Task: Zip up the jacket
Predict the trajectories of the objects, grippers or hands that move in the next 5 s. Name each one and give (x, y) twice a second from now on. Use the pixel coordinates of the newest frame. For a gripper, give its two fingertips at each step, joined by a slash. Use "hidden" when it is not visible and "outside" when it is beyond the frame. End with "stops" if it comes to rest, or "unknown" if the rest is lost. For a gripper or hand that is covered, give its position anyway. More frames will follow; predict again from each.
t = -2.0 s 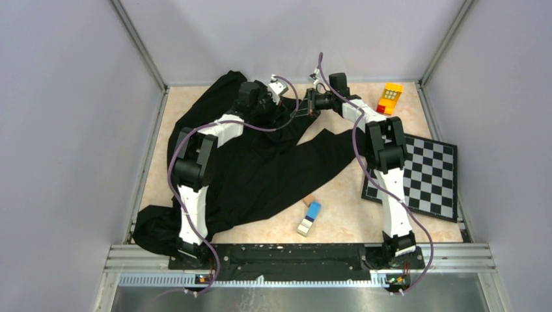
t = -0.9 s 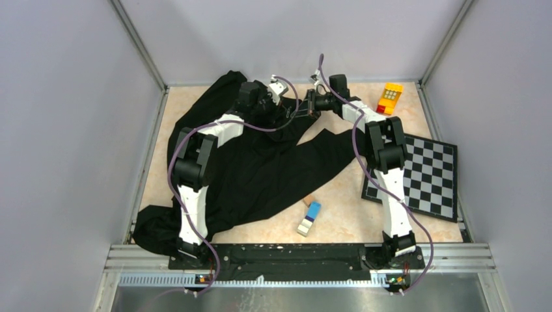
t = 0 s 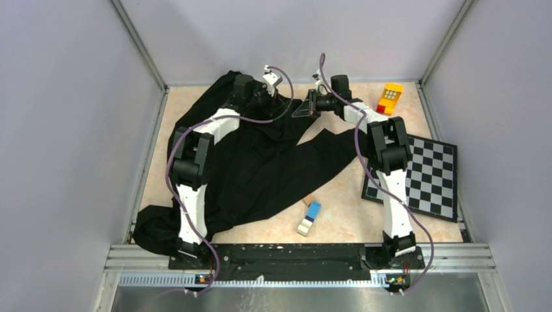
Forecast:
robot's left gripper: (285, 104)/(285, 104) (285, 105)/(285, 105) (286, 106)/(286, 106) (286, 108)/(286, 108) (287, 108)/(287, 108) (287, 111)/(287, 111) (288, 112)/(288, 112) (288, 113)/(288, 113) (288, 110)/(288, 110) (284, 105)/(284, 105) (274, 109)/(279, 109)
robot's right gripper: (291, 116)/(291, 116) (291, 115)/(291, 115) (290, 115)/(290, 115) (289, 115)/(290, 115) (291, 114)/(291, 114) (292, 114)/(292, 114) (294, 112)/(294, 112) (296, 110)/(297, 110) (297, 106)/(297, 106) (295, 105)/(295, 105) (291, 106)/(291, 106)

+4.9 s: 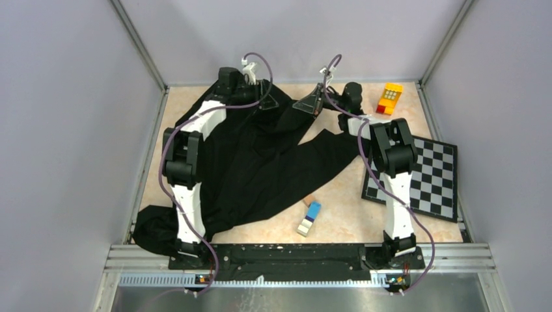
robot's left gripper: (274, 104)/(279, 105) (278, 122)/(284, 118) (278, 115)/(283, 107) (281, 111)/(283, 105) (282, 110)/(284, 106) (283, 106)/(284, 102) (283, 106)/(283, 104) (282, 109)/(282, 109) stops

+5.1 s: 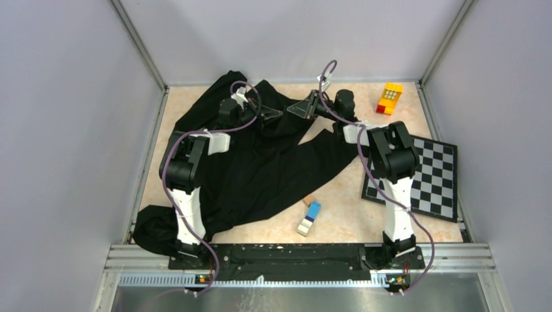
robot's left gripper: (283, 113)/(283, 113) (283, 114)/(283, 114) (283, 114)/(283, 114) (283, 114)/(283, 114) (283, 114)/(283, 114) (279, 125)/(279, 125) (268, 130)/(268, 130) (250, 144)/(250, 144) (229, 163)/(229, 163) (207, 173)/(207, 173) (196, 182)/(196, 182)
robot's right gripper: (288, 108)/(289, 107) (287, 104)/(290, 103) (288, 110)/(289, 109) (287, 112)/(288, 111) (286, 110)/(286, 110) (287, 102)/(287, 102) (294, 86)/(294, 86) (297, 74)/(297, 74) (300, 69)/(300, 69) (304, 67)/(304, 67) (305, 71)/(305, 71)

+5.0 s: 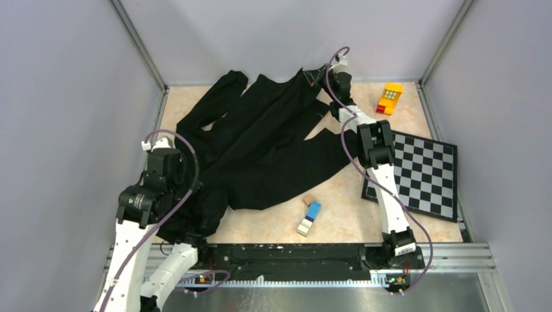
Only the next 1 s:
robot's left gripper: (198, 181)/(198, 181) (191, 177)/(215, 165) (217, 108)/(239, 108)
robot's right gripper: (305, 71)/(305, 71) (309, 85)/(326, 89) (318, 74)/(343, 69)

